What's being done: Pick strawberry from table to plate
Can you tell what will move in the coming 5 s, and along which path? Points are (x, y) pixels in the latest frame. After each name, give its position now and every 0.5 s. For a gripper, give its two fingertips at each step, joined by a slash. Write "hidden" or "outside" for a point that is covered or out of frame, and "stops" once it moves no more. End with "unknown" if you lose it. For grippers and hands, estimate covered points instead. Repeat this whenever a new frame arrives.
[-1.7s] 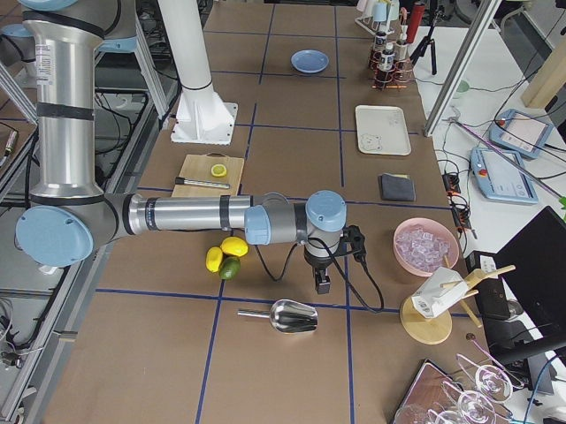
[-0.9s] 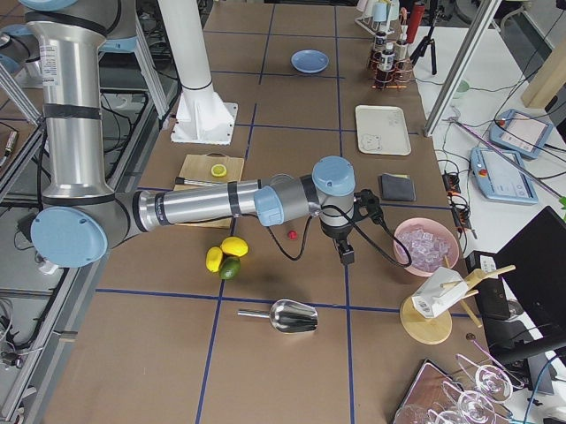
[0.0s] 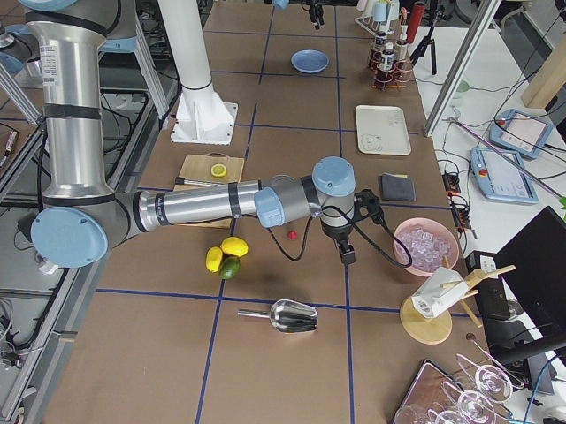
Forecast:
blue plate: (310, 61) (310, 61) (308, 63) (307, 68) (311, 94) (306, 117) (300, 123) stops
left gripper: (317, 29)/(317, 26) (311, 47)/(311, 44) (309, 53)/(309, 50) (308, 59)/(308, 57) (311, 83)/(311, 81) (306, 104)/(306, 102) (305, 105)/(305, 102) (316, 86)/(315, 82) (326, 66)/(325, 63) outside outside
right gripper: (349, 263)/(348, 257) (348, 266)/(346, 260) (347, 267)/(345, 261) (347, 268)/(345, 261) (347, 268)/(345, 261) (347, 268)/(345, 261) (347, 267)/(345, 260) (348, 263)/(346, 256) (348, 259)/(347, 253) (344, 242)/(342, 236) (339, 226)/(336, 220)

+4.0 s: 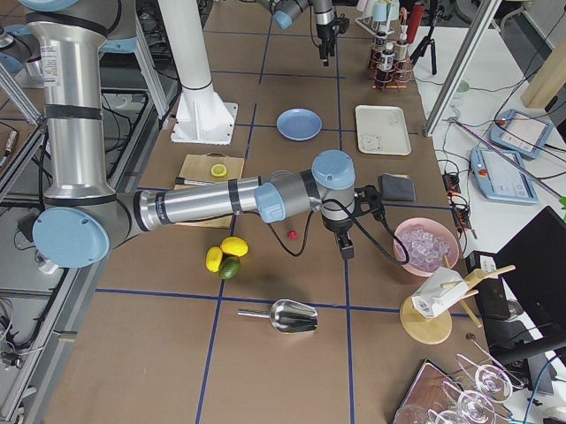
red strawberry: (292, 235) (292, 235) (292, 235) (292, 235) (292, 235) (293, 227) (295, 218) (300, 193) (310, 145) (306, 129) (301, 127)
right gripper: (348, 259)/(347, 253) (344, 242)/(342, 236) (339, 226)/(336, 220) (328, 223)/(325, 217) (310, 238)/(307, 231) (307, 230)/(303, 224) (303, 222)/(299, 217) (305, 196)/(301, 193) (315, 148)/(311, 145) (310, 132)/(307, 129) (309, 130)/(306, 127)

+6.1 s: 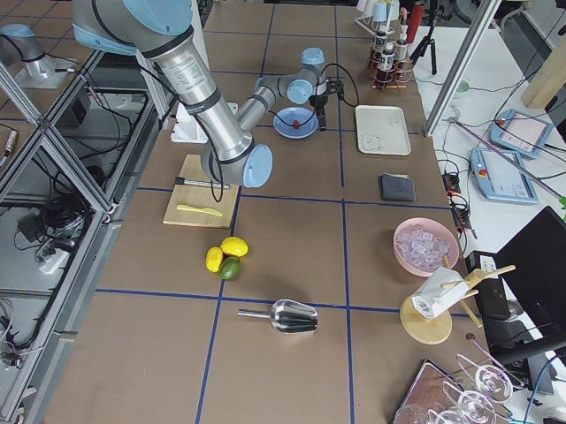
right gripper: (324, 130)/(321, 127) (357, 176)/(352, 175) (391, 222)/(384, 223) (363, 271)/(359, 267) (338, 298)/(336, 292) (315, 309)/(314, 302) (304, 315)/(304, 308) stops

